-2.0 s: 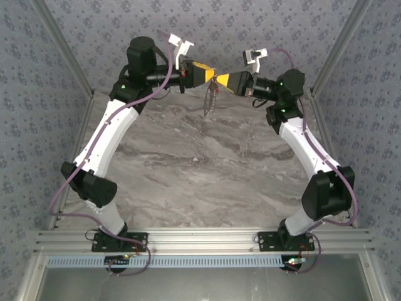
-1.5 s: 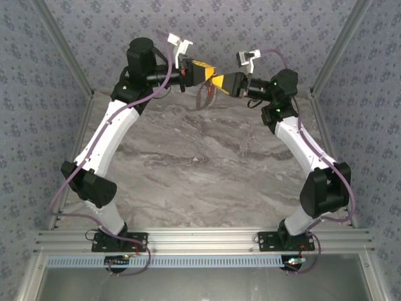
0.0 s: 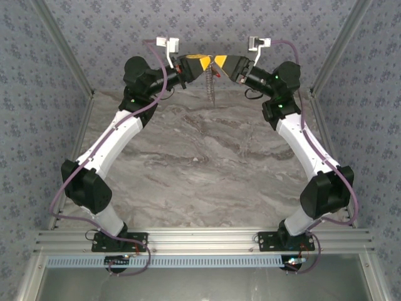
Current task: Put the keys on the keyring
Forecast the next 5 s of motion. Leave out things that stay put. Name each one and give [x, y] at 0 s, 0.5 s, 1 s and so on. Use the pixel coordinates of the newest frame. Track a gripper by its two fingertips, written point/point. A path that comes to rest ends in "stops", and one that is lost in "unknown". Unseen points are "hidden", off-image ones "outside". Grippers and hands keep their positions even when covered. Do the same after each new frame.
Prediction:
metal key holder plate with rings: [211, 85] [207, 86] [208, 92] [212, 108] [215, 110] [217, 108] [216, 109] [215, 110] [213, 112] [215, 106] [217, 98]
silver key with red tag: [216, 71] [214, 73] [217, 80] [223, 95] [223, 98] [222, 98] [221, 97] [221, 96] [221, 95] [223, 91] [225, 86]
robot's left gripper: [208, 58]/[208, 58] [208, 58]/[208, 58] [205, 60]/[210, 65] [199, 63]/[203, 70] [212, 78]/[214, 83] [217, 80]/[218, 85] [219, 84]/[219, 86] [219, 81]/[219, 84] [219, 82]/[219, 84] [220, 82]/[220, 82] [223, 75]/[223, 75]
robot's right gripper: [216, 58]/[216, 59] [212, 58]/[212, 58] [217, 69]/[217, 69] [224, 83]/[224, 82] [222, 89]/[222, 89] [221, 86]/[221, 85] [221, 82]/[221, 82] [221, 83]/[221, 82] [222, 83]/[222, 82] [222, 81]/[222, 81] [241, 68]/[243, 68]

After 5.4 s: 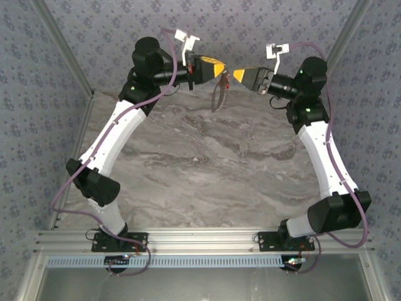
metal key holder plate with rings: [219, 92] [219, 91] [224, 88] [218, 91] [225, 88] [219, 89] [218, 88] [224, 80] [217, 81] [210, 81] [213, 81]
silver key with red tag: [227, 82] [227, 81] [229, 77] [227, 69] [230, 78] [227, 77] [226, 76] [227, 71] [224, 70] [221, 71] [221, 72]
robot's left gripper: [223, 66]/[223, 66] [223, 64]/[223, 64] [222, 63]/[222, 63] [222, 64]/[222, 64] [222, 62]/[222, 62] [222, 62]/[222, 62] [222, 60]/[222, 60] stops
robot's right gripper: [235, 73]/[236, 73] [228, 74]/[229, 73] [230, 69]/[230, 69] [225, 75]/[225, 75] [239, 73]/[240, 73] [233, 69]/[234, 69] [224, 72]/[225, 72] [222, 77]/[224, 77] [221, 79]/[221, 78] [212, 79]/[212, 79] [225, 82]/[227, 82]

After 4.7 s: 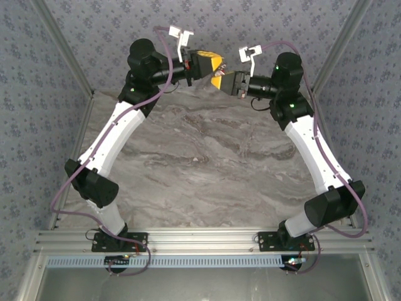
metal key holder plate with rings: [209, 79] [217, 82] [224, 86] [221, 87] [221, 87] [229, 100] [225, 109] [223, 116] [223, 118] [223, 116] [224, 114]
silver key with red tag: [220, 71] [222, 73] [224, 74] [225, 74] [224, 76] [230, 92] [229, 104] [224, 107] [223, 107] [224, 105] [224, 103]
robot's left gripper: [220, 59]/[220, 59] [220, 57]/[220, 57] [220, 56]/[220, 56] [220, 56]/[220, 56] [220, 57]/[221, 59] [207, 63]/[211, 70] [214, 82]/[217, 89] [219, 88]/[221, 95] [221, 90]/[222, 96] [223, 93]/[224, 95] [224, 90]/[224, 90]
robot's right gripper: [213, 80]/[214, 80] [238, 79]/[239, 78] [235, 59]/[235, 59] [224, 57]/[225, 57] [226, 60]/[226, 60] [233, 79]/[233, 79] [230, 93]/[230, 92] [227, 95]/[227, 94] [225, 93]/[226, 93] [224, 92]/[225, 92] [224, 88]/[228, 86]

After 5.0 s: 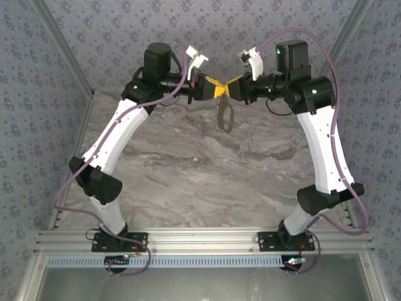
metal key holder plate with rings: [224, 114] [227, 108] [229, 103] [222, 99] [223, 100] [227, 105] [227, 98] stops
silver key with red tag: [224, 103] [228, 99] [229, 94] [232, 85] [234, 83] [234, 80] [236, 80] [236, 74] stops
robot's left gripper: [224, 90]/[224, 90] [228, 87]/[228, 87] [229, 81]/[229, 81] [230, 76]/[230, 76] stops
robot's right gripper: [224, 88]/[227, 86] [247, 77]/[255, 75] [249, 77]/[255, 77] [231, 89]/[236, 87] [226, 93]/[231, 91] [229, 94]/[229, 94] [234, 94]/[234, 94] [237, 86]/[237, 86] [235, 84]/[236, 84] [237, 92]/[237, 92] [238, 85]/[238, 85]

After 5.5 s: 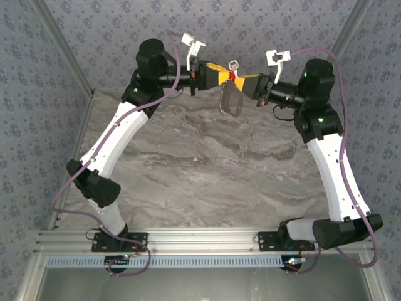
metal key holder plate with rings: [231, 98] [230, 101] [230, 102] [226, 102] [221, 103] [228, 103] [228, 103] [224, 102] [224, 99] [233, 105] [234, 104]
silver key with red tag: [233, 71] [232, 78] [229, 88] [229, 88] [230, 86] [231, 86] [230, 89] [230, 86] [235, 83] [237, 87] [237, 91]
robot's right gripper: [237, 80]/[237, 80] [238, 87]/[238, 87] [245, 84]/[249, 82] [236, 86]/[240, 83] [225, 88]/[229, 86] [229, 86]/[229, 86] [240, 83]/[241, 83] [230, 94]/[235, 91] [231, 88]/[235, 86] [237, 86]/[237, 86] [238, 87]/[241, 85]

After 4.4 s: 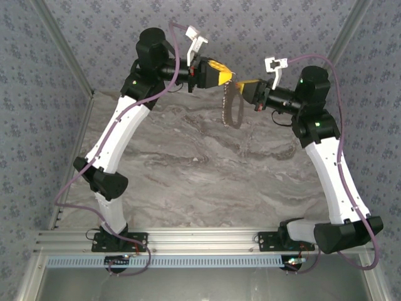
silver key with red tag: [237, 87] [237, 91] [235, 90] [233, 88] [233, 85] [235, 81] [237, 80] [240, 79] [242, 78] [238, 80] [238, 80]
robot's right gripper: [237, 86]/[237, 86] [239, 86]/[240, 85] [239, 89]/[243, 87] [234, 94]/[239, 90] [231, 93]/[237, 88] [231, 89]/[234, 87] [233, 88]/[235, 86] [243, 89]/[245, 87] [244, 85]/[246, 84] [237, 89]/[239, 87] [238, 87]/[240, 86]

